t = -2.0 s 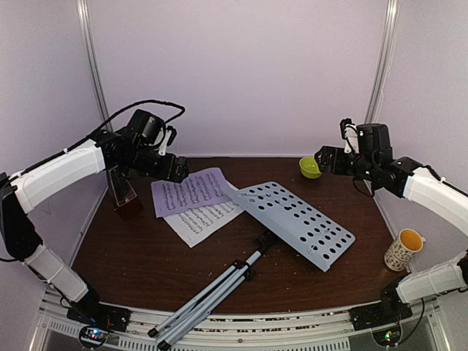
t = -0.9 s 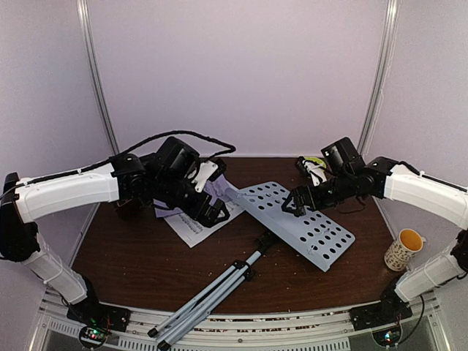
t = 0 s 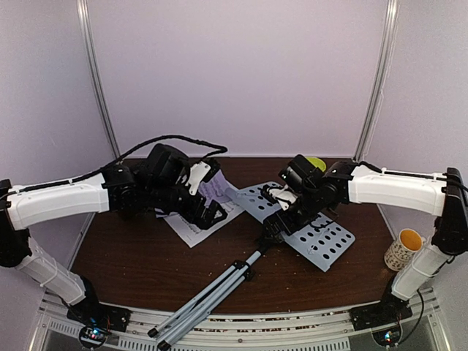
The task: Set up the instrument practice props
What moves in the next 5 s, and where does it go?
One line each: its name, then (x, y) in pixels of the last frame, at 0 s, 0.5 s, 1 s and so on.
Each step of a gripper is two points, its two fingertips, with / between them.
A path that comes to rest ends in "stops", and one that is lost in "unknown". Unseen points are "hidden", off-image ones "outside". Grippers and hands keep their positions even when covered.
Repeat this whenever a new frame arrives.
light blue music stand: (269, 245) (269, 245) (272, 236) (278, 221) (313, 155) (308, 115) (301, 86) (288, 82) (284, 81) (286, 80) (289, 82)
robot's left gripper: (203, 200)/(225, 216) (203, 201)/(225, 217) (201, 200)/(225, 215) (192, 186)/(217, 199) (176, 170)/(202, 180) (190, 172)/(215, 184) (210, 180)/(233, 195) (228, 159)/(250, 172) (235, 150)/(254, 160) (247, 151)/(256, 156) (253, 157)/(256, 159)
robot's right gripper: (264, 240)/(285, 227) (269, 241)/(278, 235) (278, 235)/(278, 235) (291, 205)/(291, 205) (326, 144)/(327, 144) (323, 119)/(323, 119) (315, 90)/(315, 90) (291, 97)/(291, 97) (291, 91)/(291, 91) (292, 89)/(292, 89) (298, 86)/(298, 86)

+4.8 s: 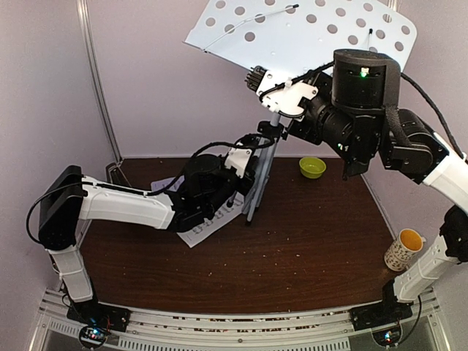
light blue music stand: (287, 79) (293, 87) (297, 101) (303, 109) (305, 112) stops
robot's left gripper: (252, 156)/(255, 158) (252, 165)/(255, 167) (259, 180)/(261, 182) (263, 189)/(265, 192) (264, 189)/(266, 192) (265, 190)/(267, 193) (265, 190)/(267, 193) (260, 192)/(266, 204) (253, 191)/(259, 202) (261, 183)/(267, 194) (266, 184)/(271, 195)
robot's right gripper: (295, 88)/(295, 88) (300, 86)/(300, 86) (300, 89)/(300, 89) (303, 108)/(304, 106) (299, 105)/(319, 75) (280, 104)/(316, 60) (240, 149)/(276, 95) (234, 210)/(265, 164) (272, 225)/(298, 206) (307, 205)/(327, 203) (317, 202)/(331, 198)

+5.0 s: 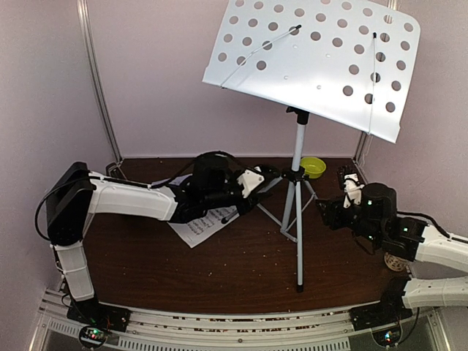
light blue music stand: (306, 114) (306, 114) (306, 114) (306, 114) (306, 113) (298, 111) (285, 108) (268, 109) (259, 113) (252, 114) (244, 109)
robot's left gripper: (266, 184)/(271, 195) (268, 182)/(272, 190) (270, 182)/(273, 188) (271, 182)/(273, 187) (272, 182)/(274, 185) (271, 181)/(273, 185) (256, 180)/(259, 183) (244, 183)/(247, 186) (235, 193)/(238, 196) (231, 194)/(234, 197) (224, 189)/(227, 192)
robot's right gripper: (317, 202)/(331, 198) (308, 190)/(322, 182) (308, 187)/(322, 179) (299, 201)/(314, 196) (293, 203)/(302, 200) (298, 201)/(301, 200) (287, 197)/(290, 195) (278, 197)/(281, 195) (270, 205)/(273, 203) (266, 206)/(269, 204) (258, 200)/(261, 198)

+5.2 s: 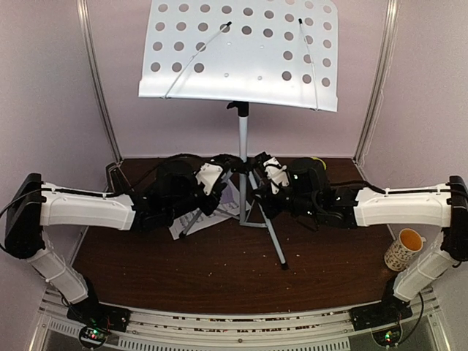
light blue music stand: (241, 105) (244, 102) (259, 107) stops
purple sheet music: (197, 189) (199, 186) (196, 184) (196, 184) (196, 184) (196, 184) (196, 184) (196, 184) (195, 183) (191, 181) (175, 173)
robot's left gripper: (220, 182)/(223, 184) (225, 178)/(227, 181) (237, 181)/(239, 184) (210, 181)/(224, 197) (162, 168)/(181, 180) (155, 188)/(175, 182) (154, 208)/(170, 196) (157, 210)/(169, 196) (163, 202)/(168, 194) (161, 181)/(161, 181) (151, 153)/(151, 153)
robot's right gripper: (252, 193)/(255, 191) (256, 189)/(258, 187) (269, 194)/(272, 192) (267, 190)/(278, 183) (260, 194)/(285, 176) (261, 192)/(287, 175) (262, 192)/(288, 176) (264, 189)/(290, 173) (264, 189)/(290, 174) (270, 183)/(296, 169) (272, 188)/(296, 170)

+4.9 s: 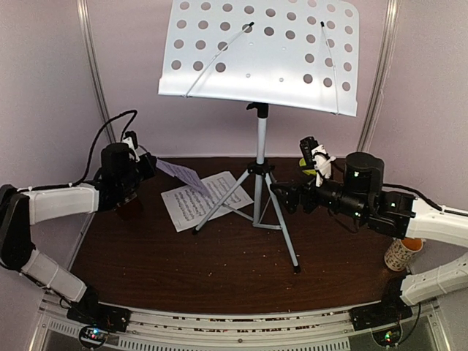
purple sheet music: (183, 176) (155, 164) (158, 206) (166, 233) (176, 243) (180, 242) (176, 241) (186, 236) (209, 198) (236, 164) (248, 140)
robot's left gripper: (155, 159)/(155, 159) (142, 141)/(143, 141) (141, 173)/(141, 173) (141, 204)/(141, 204) (139, 220)/(139, 221) (135, 222)/(135, 222) (128, 218)/(127, 218) (133, 212)/(132, 213) (166, 176)/(162, 212) (172, 156)/(172, 179) (178, 127)/(178, 149)
robot's right gripper: (272, 186)/(296, 170) (271, 188)/(292, 167) (266, 189)/(282, 162) (263, 191)/(273, 157) (252, 207)/(259, 171) (234, 209)/(239, 178) (217, 214)/(218, 187) (226, 209)/(225, 208) (259, 186)/(259, 186) (286, 166)/(286, 166) (313, 136)/(313, 136)

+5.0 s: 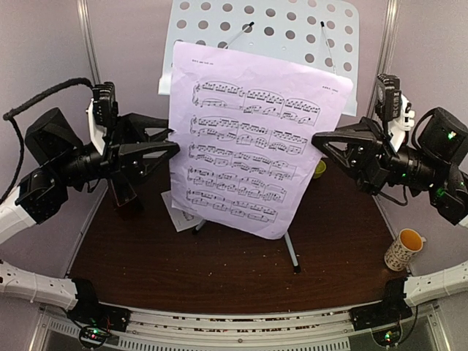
purple sheet music: (249, 138) (269, 101) (279, 46) (264, 12) (255, 8) (251, 12) (254, 17) (263, 22) (263, 22) (257, 24) (268, 29)
robot's left gripper: (179, 126)/(179, 146) (198, 101)/(198, 102) (214, 49)/(214, 49) outside outside outside (208, 1)/(208, 1) (216, 7)/(217, 7) (218, 12)/(218, 12) (211, 3)/(211, 3) (227, 3)/(228, 3)
robot's right gripper: (314, 136)/(314, 136) (338, 93)/(338, 93) (343, 40)/(343, 40) (349, 4)/(349, 5) (346, 5)/(358, 9) (333, 36)/(351, 37) (331, 35)/(348, 38) (318, 43)/(334, 46) (325, 45)/(325, 46) stops

